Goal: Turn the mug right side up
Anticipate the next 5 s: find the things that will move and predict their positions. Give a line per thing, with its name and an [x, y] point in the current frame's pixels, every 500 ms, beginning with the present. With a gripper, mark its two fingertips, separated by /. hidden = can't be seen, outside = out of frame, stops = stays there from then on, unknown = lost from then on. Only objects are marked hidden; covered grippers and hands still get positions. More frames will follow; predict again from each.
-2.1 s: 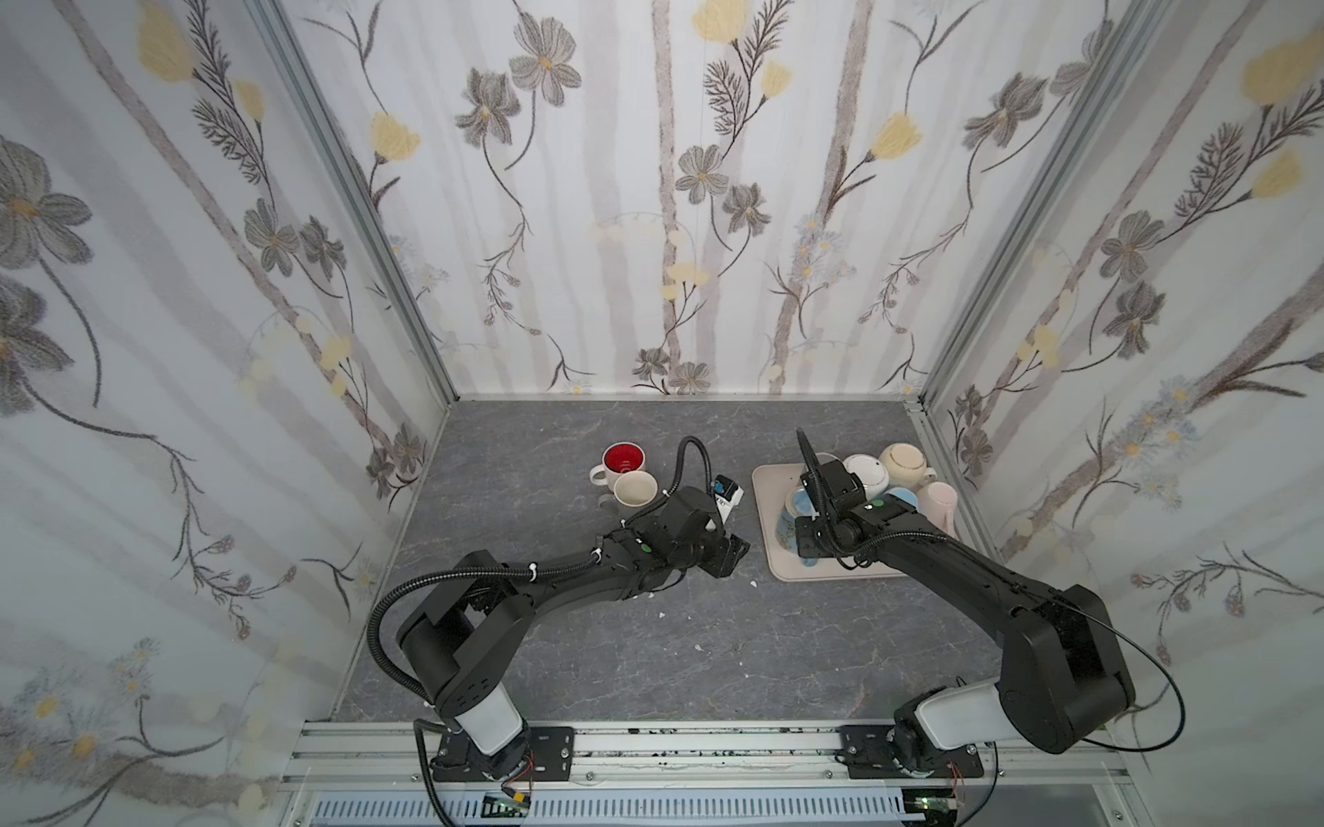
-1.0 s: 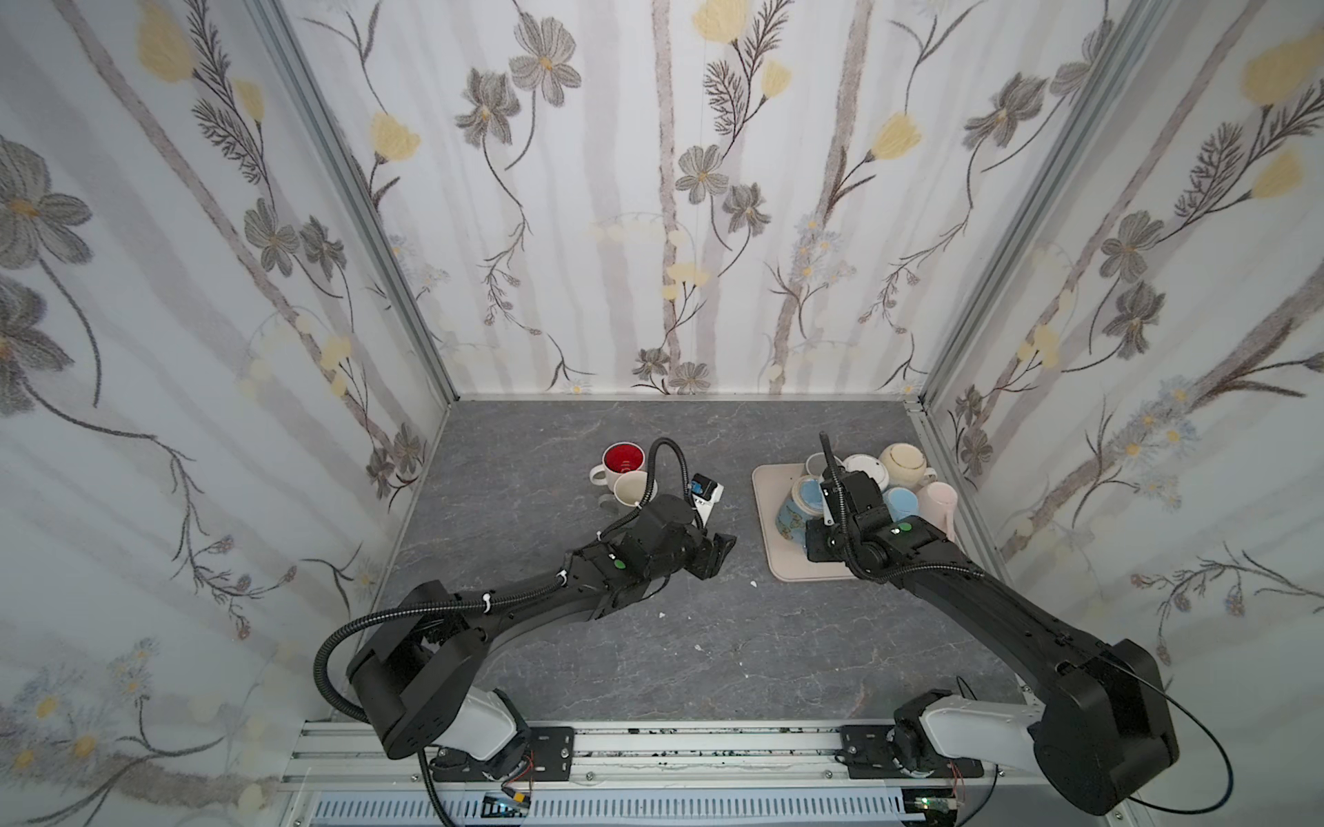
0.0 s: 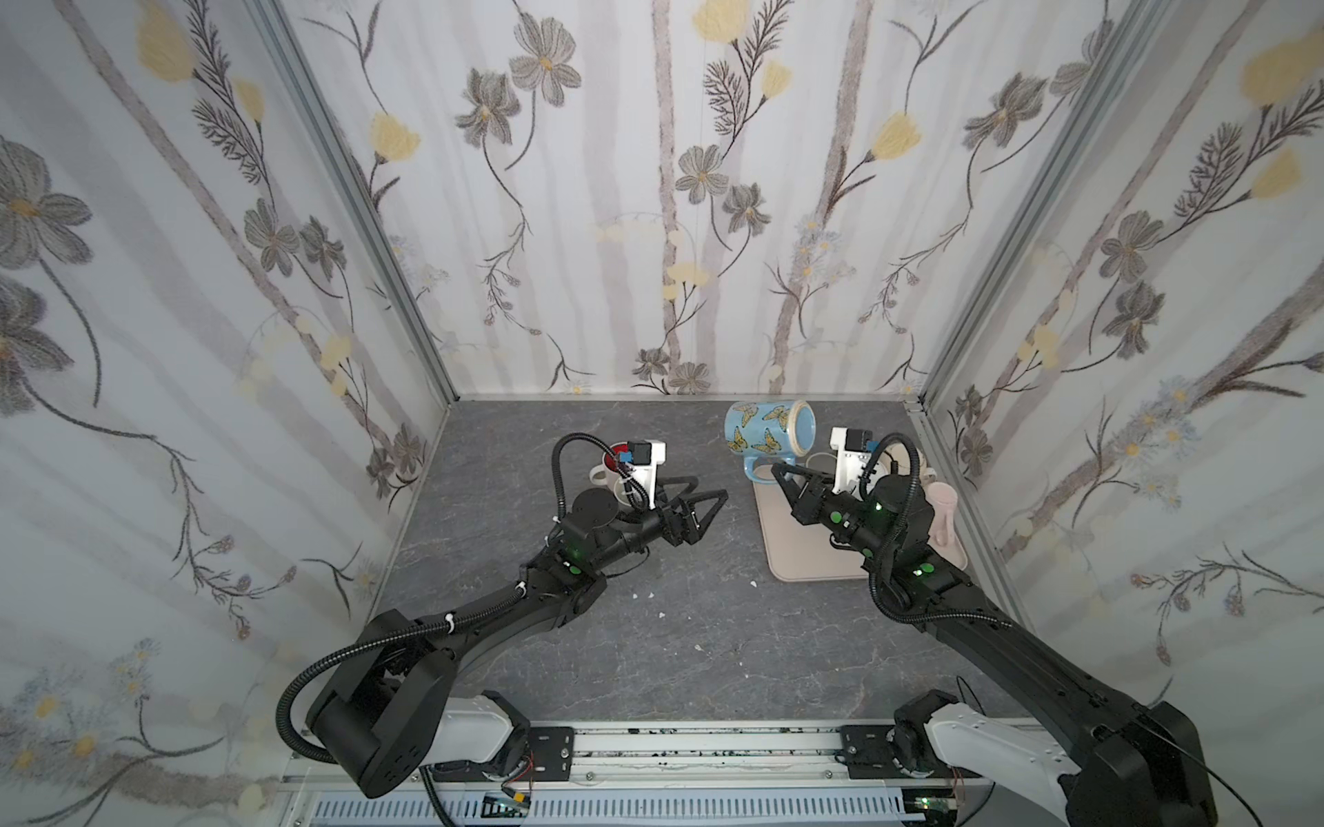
blue butterfly mug with yellow interior: [770, 432] [752, 431] [735, 429] [724, 428] [726, 428] [724, 442] [717, 466] [703, 481] [680, 498] [656, 527] [645, 535]
robot's left gripper: [698, 481]/[725, 494] [705, 474]/[720, 487] [705, 460]/[713, 478] [711, 451]/[712, 464] [714, 458]/[714, 461] [709, 475]/[711, 478] [700, 494]/[704, 497] [682, 506]/[687, 509] [667, 514]/[671, 519] [636, 539]/[640, 544] [622, 543]/[626, 549]
robot's right gripper: [776, 467]/[780, 467] [749, 455]/[751, 454] [741, 463]/[741, 460] [736, 469]/[736, 466] [737, 468]/[737, 465] [727, 479]/[735, 469] [736, 489]/[753, 480] [753, 493]/[774, 487] [771, 502]/[794, 498] [799, 498]/[823, 500] [819, 496]/[842, 502]

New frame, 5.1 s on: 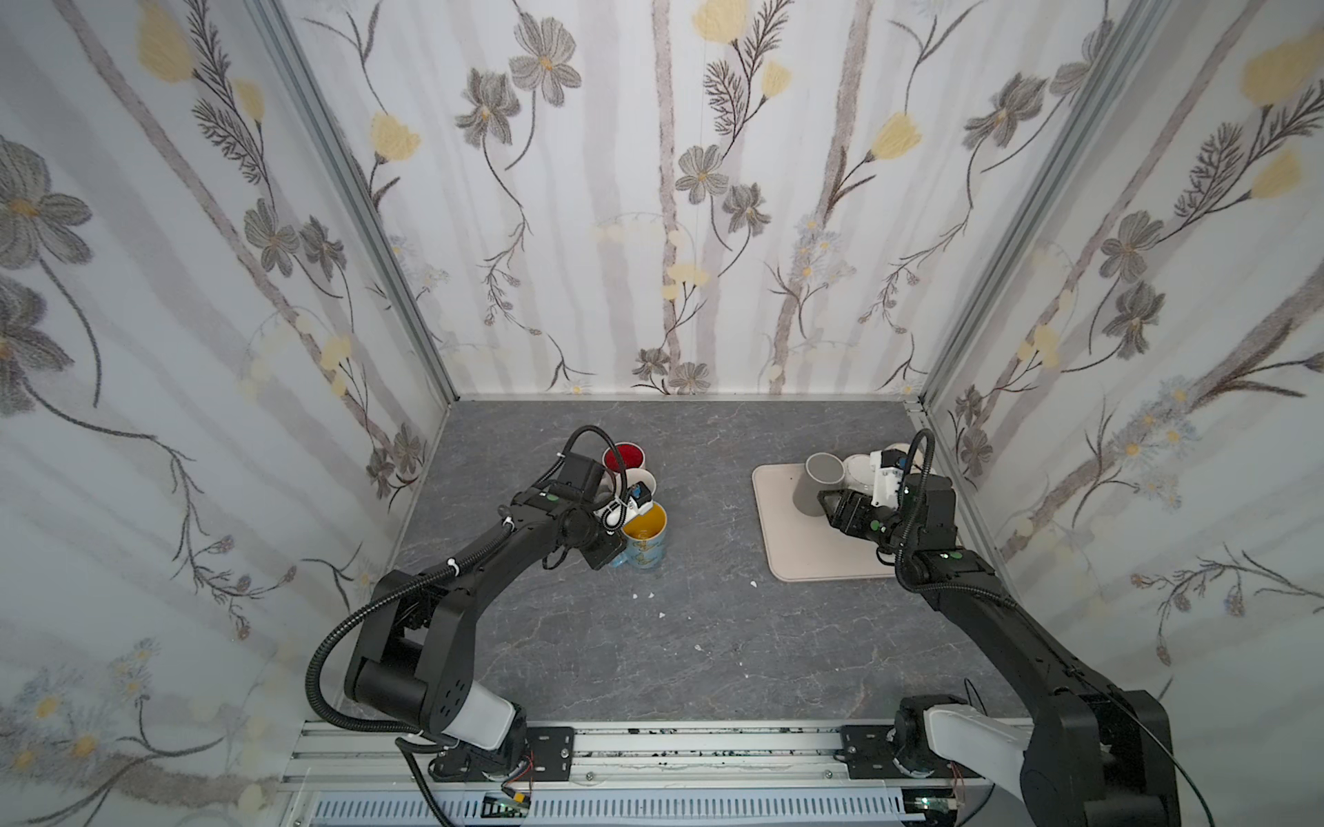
plain light blue mug: hidden [892, 517] [892, 517] [892, 517] [892, 517] [886, 519] [858, 531] [815, 530] [801, 526] [802, 520] [805, 506]
robot's left gripper: [620, 544]/[624, 549] [590, 529]/[608, 552] [568, 490]/[607, 528] [576, 461]/[623, 483] [669, 489]/[712, 513] [735, 518]/[777, 546] [733, 518]/[776, 545] [728, 522]/[773, 541] [729, 532]/[774, 549] [732, 530]/[777, 546] [710, 505]/[757, 518]
robot's right gripper: [820, 494]/[843, 501] [831, 476]/[856, 486] [875, 486]/[907, 499] [883, 523]/[913, 536] [884, 522]/[908, 531] [890, 527]/[894, 528] [860, 545]/[865, 546] [805, 546]/[811, 546] [800, 538]/[819, 539] [811, 536]/[813, 536] [815, 519]/[818, 519]

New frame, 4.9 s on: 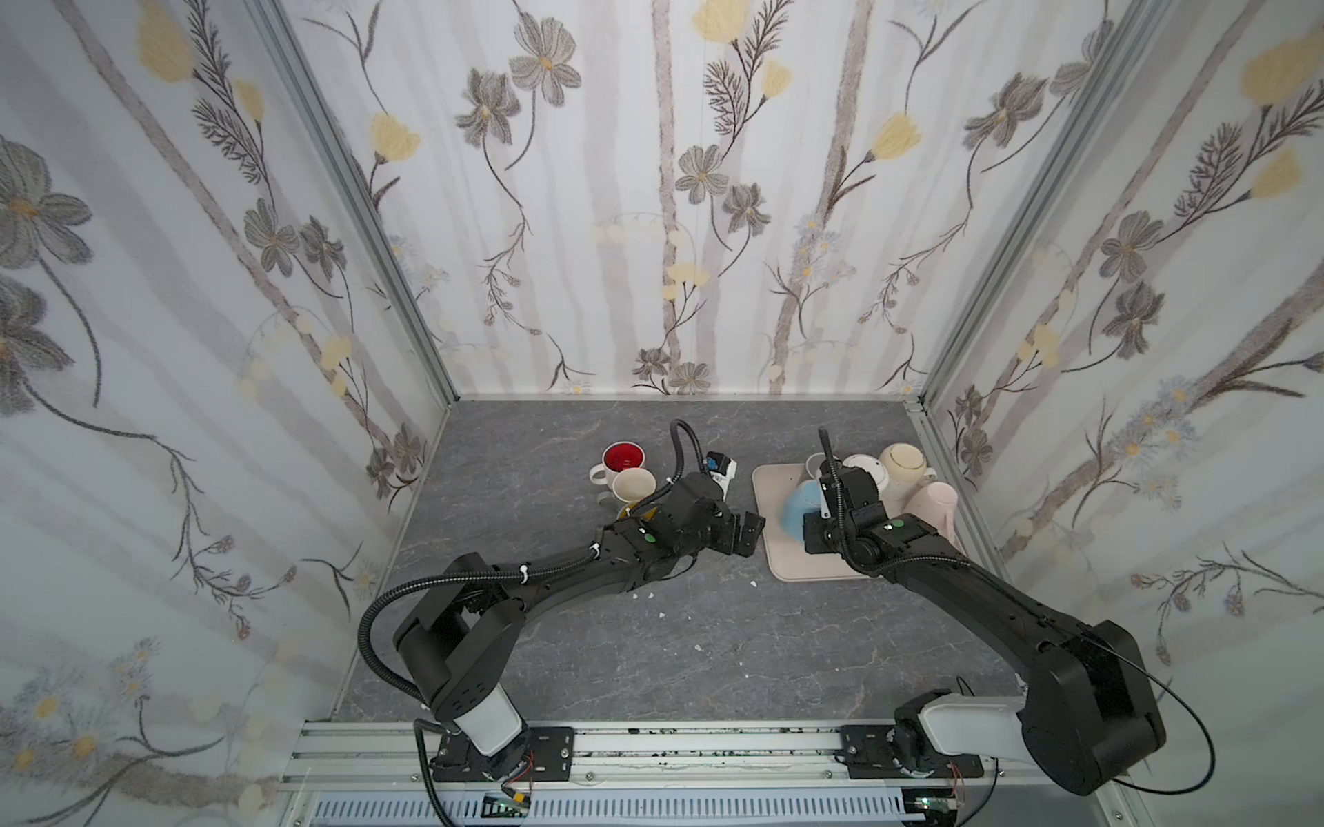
plain light blue mug: [805, 511] [807, 494] [795, 466] [774, 445] [757, 438] [756, 437] [757, 424] [743, 411] [721, 407] [700, 413] [686, 422]
robot's left gripper: [717, 510]/[764, 524] [714, 506]/[754, 517] [715, 495]/[749, 501] [715, 494]/[738, 494] [738, 478]/[749, 481] [748, 474]/[748, 474] [747, 462]/[749, 463] [727, 424]/[730, 427] [704, 425]/[707, 428] [677, 421]/[679, 424] [669, 432]/[671, 434]
robot's right gripper: [816, 526]/[819, 526] [814, 510]/[817, 510] [808, 488]/[810, 488] [779, 472]/[779, 472] [766, 466]/[766, 466] [763, 467]/[763, 467] [772, 463]/[779, 456] [797, 465]/[821, 459] [803, 475]/[832, 472] [804, 485]/[834, 484] [802, 487]/[832, 488]

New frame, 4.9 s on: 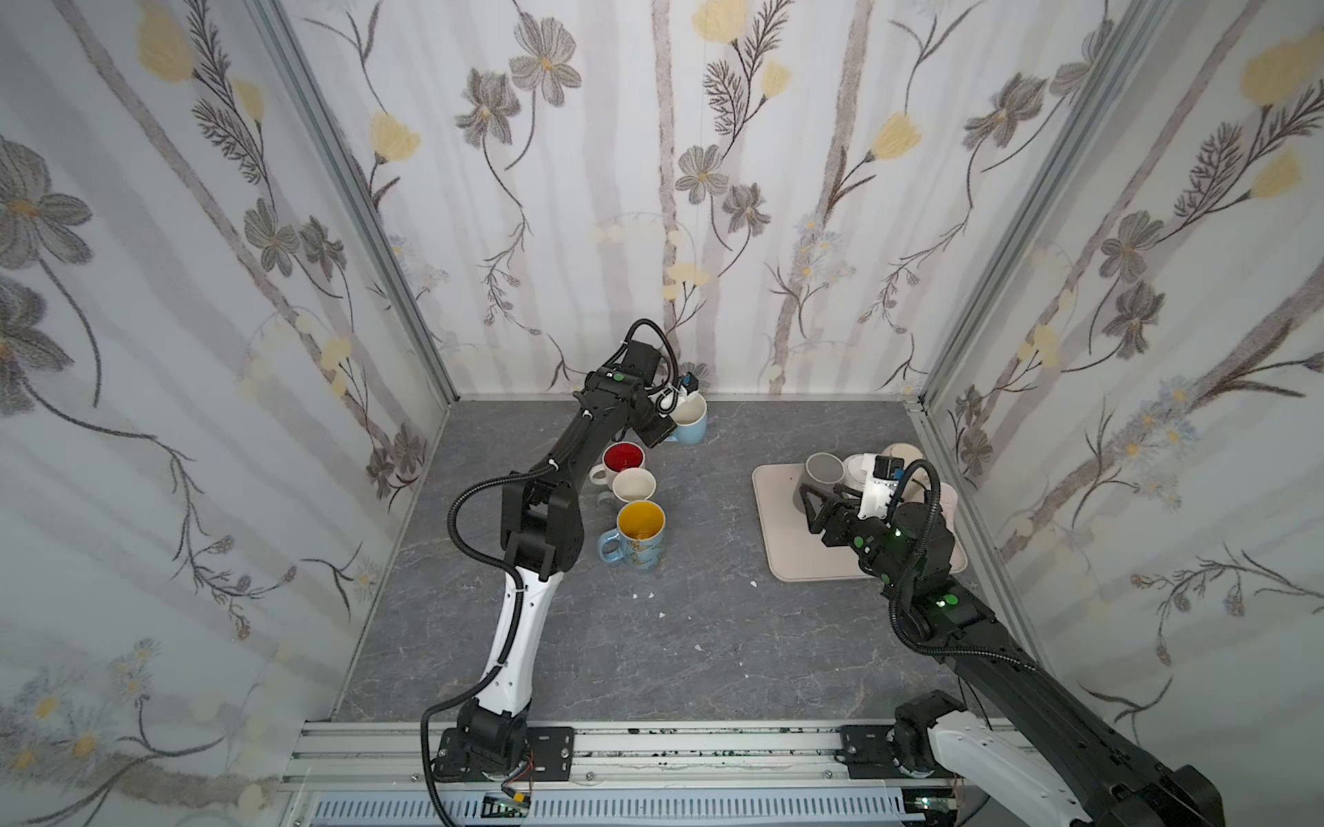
robot's left gripper: [669, 431]/[671, 433] [660, 447]/[662, 450] [657, 447]/[661, 453] [653, 436]/[662, 450] [655, 403]/[669, 420] [709, 469]/[726, 488] [750, 516]/[768, 536] [749, 522]/[767, 543] stops

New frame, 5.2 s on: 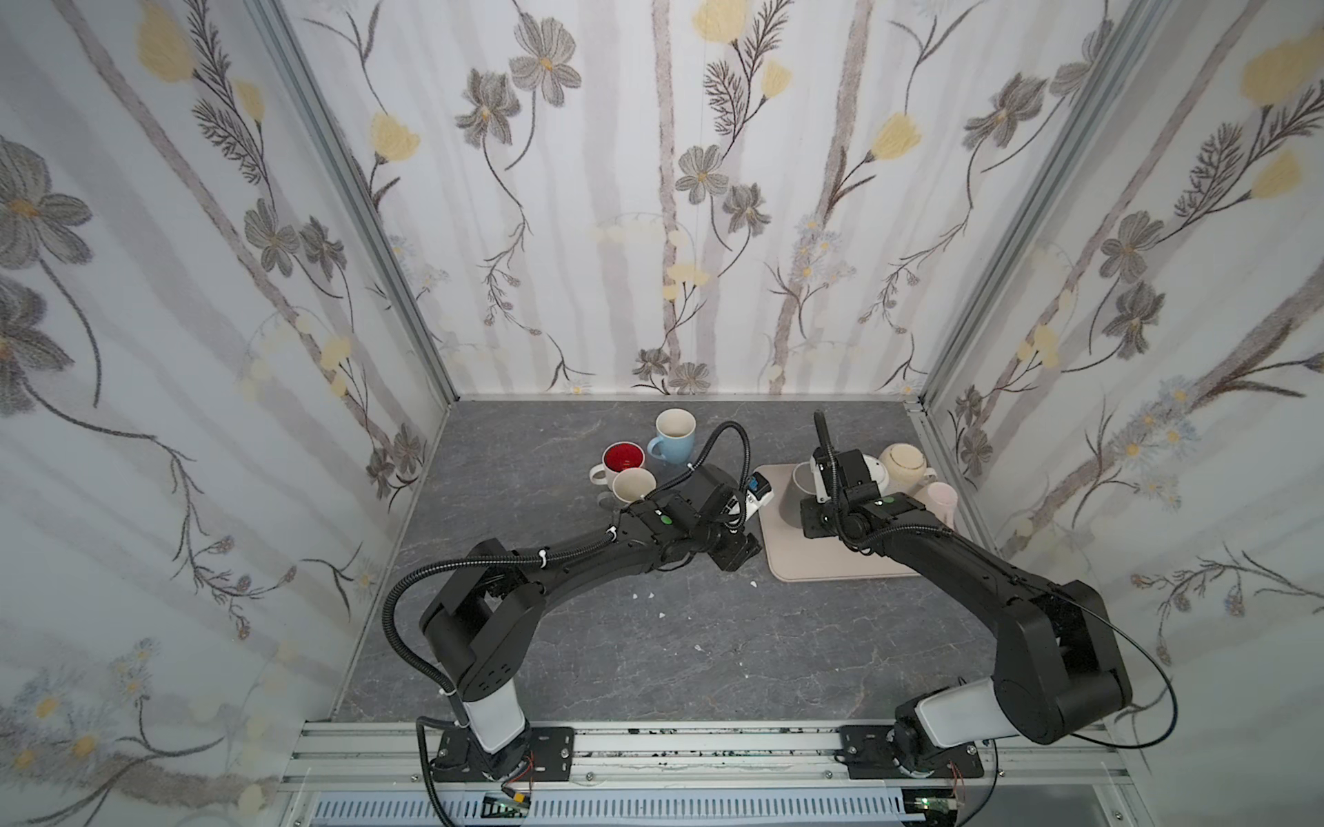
gray mug: [805, 496] [801, 505] [814, 491] [817, 467] [789, 447] [755, 443] [732, 449] [719, 452] [714, 448] [706, 442] [708, 435]
robot's left gripper: [741, 530]/[761, 551] [739, 525]/[760, 546] [737, 522]/[762, 539] [721, 506]/[750, 522] [685, 489]/[717, 504] [692, 480]/[716, 500] [708, 480]/[716, 496] [714, 484]/[715, 487] [707, 481]/[707, 483] [699, 475]/[700, 477] [700, 466]/[702, 468]
robot's right gripper: [813, 513]/[817, 512] [811, 525]/[816, 525] [821, 520]/[826, 520] [822, 492]/[826, 493] [796, 472]/[798, 472] [762, 468]/[763, 466] [742, 478]/[741, 475] [729, 483]/[729, 481] [735, 480]/[737, 471] [751, 473]/[763, 462] [771, 469]/[789, 464]

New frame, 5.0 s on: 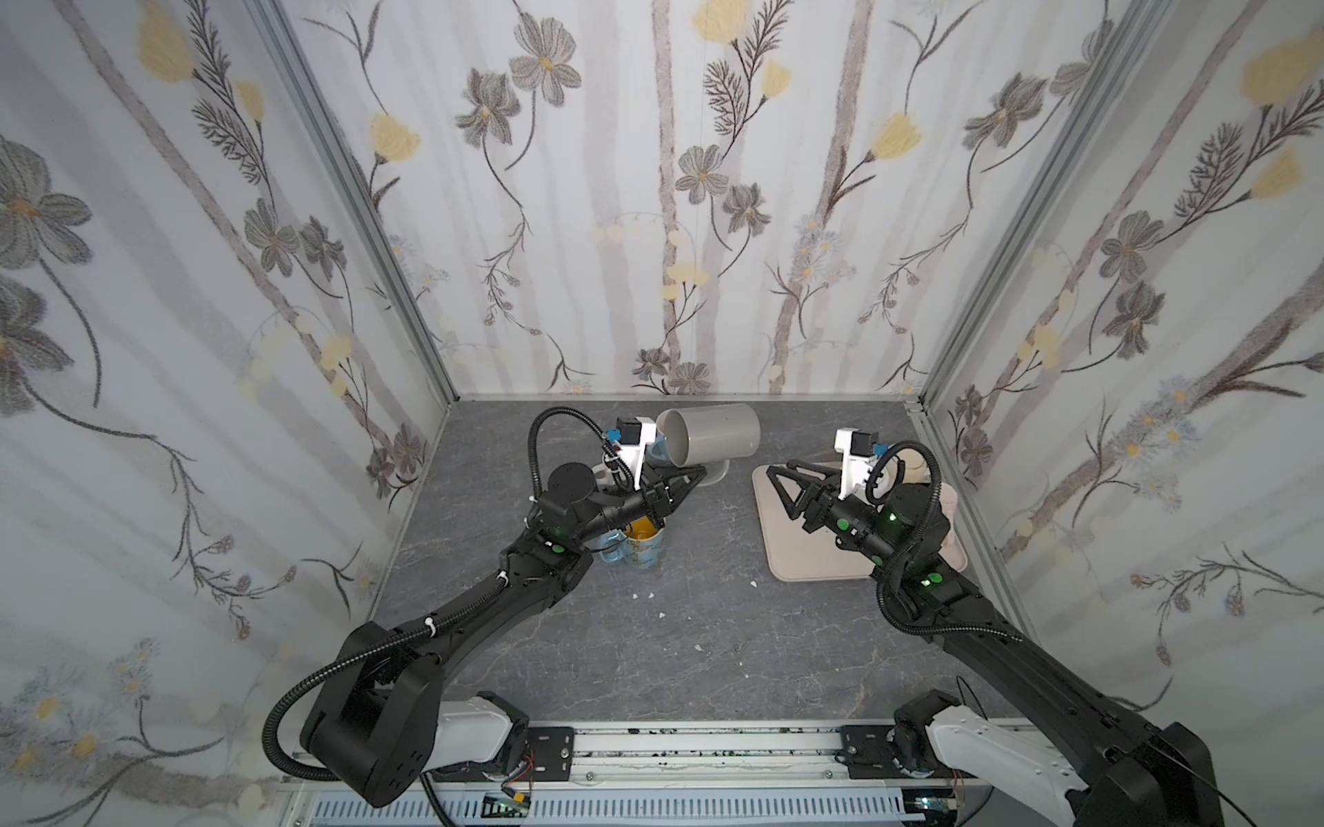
gray mug: [708, 436] [720, 422] [711, 424] [701, 426] [695, 442] [687, 458] [681, 465] [681, 465] hidden [681, 465] [681, 465]
white mug: [863, 480] [863, 480] [863, 480] [863, 480] [863, 480] [863, 480] [863, 480] [863, 480] [861, 479] [854, 478] [821, 494]
robot's left gripper: [700, 466]/[703, 468] [704, 447]/[707, 450] [703, 452]/[706, 454] [689, 457]/[692, 459] [679, 465]/[682, 468] [666, 472]/[673, 480] [661, 454]/[678, 472] [668, 446]/[686, 468] [711, 488]/[730, 514] [718, 492]/[739, 519] [719, 500]/[739, 528]
robot's right gripper: [769, 469]/[787, 464] [799, 469]/[817, 473] [809, 476]/[827, 484] [813, 479]/[831, 488] [816, 479]/[834, 488] [816, 480]/[834, 489] [829, 478]/[851, 489] [847, 501]/[875, 514] [834, 493]/[865, 504] [842, 496]/[855, 499] [825, 517]/[831, 518]

